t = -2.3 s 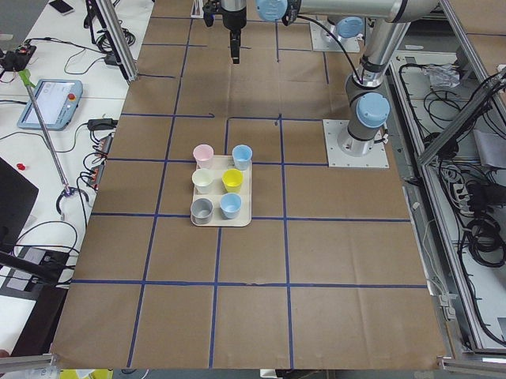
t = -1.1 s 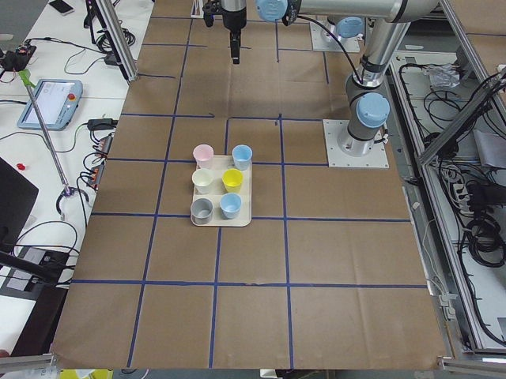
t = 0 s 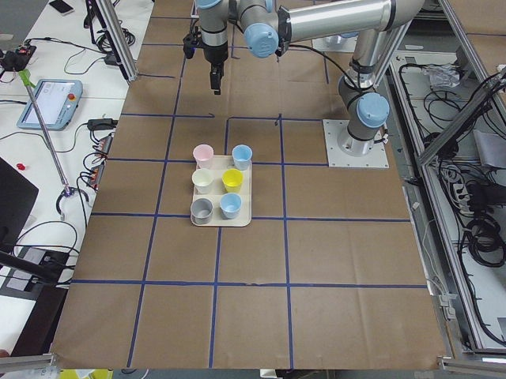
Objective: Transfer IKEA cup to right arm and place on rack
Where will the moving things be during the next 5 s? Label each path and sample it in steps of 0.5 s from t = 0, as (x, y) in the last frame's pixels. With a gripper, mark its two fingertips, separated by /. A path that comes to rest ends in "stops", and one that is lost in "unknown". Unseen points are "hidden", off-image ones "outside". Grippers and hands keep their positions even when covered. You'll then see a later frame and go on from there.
pink cup: (203, 156) (203, 156) (203, 156) (203, 156) (203, 156) (203, 156) (203, 156) (203, 154) (202, 147) (202, 139) (198, 122)
robot's left gripper: (218, 95)/(221, 77) (206, 117)/(209, 99) (205, 131)/(208, 112) (204, 141)/(206, 123) (203, 149)/(205, 131) (205, 156)/(207, 138) (205, 157)/(207, 140) (205, 156)/(207, 143) (205, 148)/(205, 148) (205, 135)/(205, 135) (200, 113)/(200, 112)

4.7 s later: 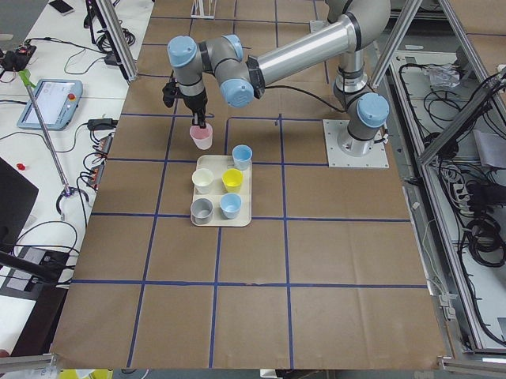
pink cup: (202, 137) (196, 113) (190, 95) (184, 88) (190, 67) (197, 44) (201, 36) (204, 36) (206, 36) stops
robot's left gripper: (204, 128)/(204, 128) (198, 102)/(198, 102) (194, 86)/(194, 85) (188, 81)/(188, 81) (191, 58)/(191, 58) (204, 40)/(205, 40) (216, 25)/(217, 24) (218, 32)/(219, 32) stops
robot's right gripper: outside outside outside outside outside outside (226, 1)/(232, 7) outside/(229, 9) outside/(226, 9) outside/(227, 10) (217, 4)/(225, 21)

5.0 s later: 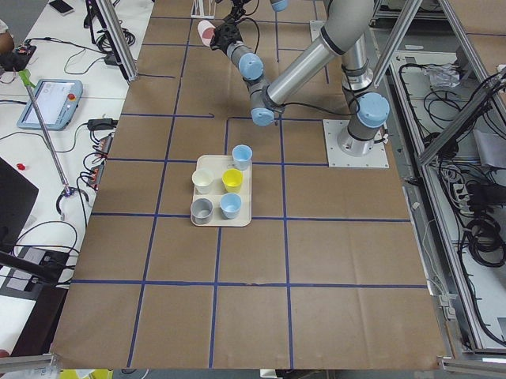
pink cup: (207, 33) (208, 31) (209, 30) (210, 29) (210, 28) (209, 28) (209, 28) (209, 27) (208, 25) (205, 18) hidden
robot's left gripper: (216, 31)/(216, 30) (218, 27)/(218, 27) (218, 26)/(219, 26) (218, 26)/(219, 25) (219, 25)/(219, 25) (219, 24)/(220, 24) (219, 24)/(220, 24) (216, 23)/(218, 22) (206, 27)/(220, 16) (199, 37)/(215, 22) (193, 52)/(209, 35)
robot's right gripper: (217, 3)/(225, 20) (218, 12)/(226, 28) (214, 12)/(223, 30) (206, 15)/(215, 33) (205, 16)/(214, 34) (204, 19)/(213, 37) (203, 22)/(211, 36) (202, 20)/(209, 33) (202, 19)/(209, 32) (200, 13)/(205, 26) outside/(198, 4)

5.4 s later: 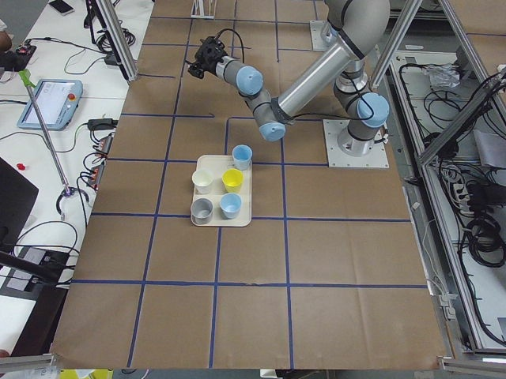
robot's left gripper: (187, 61)/(201, 42) (176, 75)/(183, 53) (183, 77)/(185, 56) (204, 79)/(203, 60) (225, 68)/(221, 50) (230, 64)/(228, 48) (232, 70)/(230, 54) (231, 70)/(229, 54) (231, 69)/(230, 53) (231, 69)/(230, 53) (234, 86)/(234, 69)

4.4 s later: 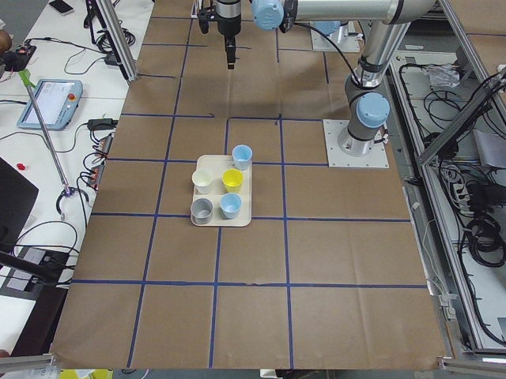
light blue cup: (242, 156) (242, 156) (242, 156) (242, 156) (242, 156) (242, 156) (242, 156) (242, 156) (240, 154) (234, 148) (228, 142)
robot's left gripper: (231, 69)/(230, 53) (233, 80)/(233, 64) (240, 107)/(241, 89) (240, 124)/(242, 105) (239, 140)/(241, 122) (242, 149)/(243, 131) (241, 154)/(242, 136) (241, 158)/(241, 140) (241, 156)/(242, 145) (241, 149)/(241, 148) (235, 141)/(235, 140)

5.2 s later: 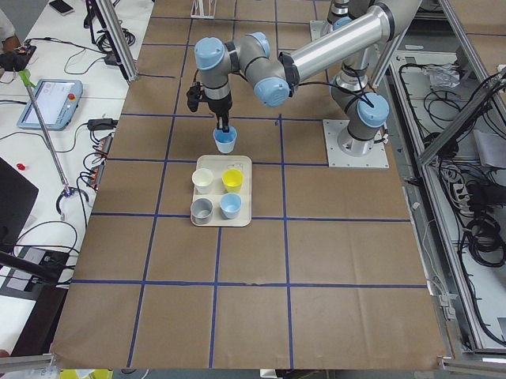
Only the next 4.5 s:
light blue cup: (225, 139) (204, 123) (188, 105) (177, 86) (184, 65) (191, 44) (196, 31) (197, 36) (199, 38) (202, 34)
robot's left gripper: (228, 132)/(228, 132) (208, 116)/(208, 115) (188, 97)/(189, 96) (181, 81)/(181, 80) (183, 57)/(184, 56) (198, 36)/(199, 36) (209, 26)/(209, 26) (209, 32)/(210, 32) (209, 34)/(209, 34) (211, 31)/(212, 30)
robot's right gripper: outside outside outside outside outside outside/(210, 3) outside/(212, 8) outside/(213, 15) (208, 8)/(214, 26) (206, 17)/(212, 34)

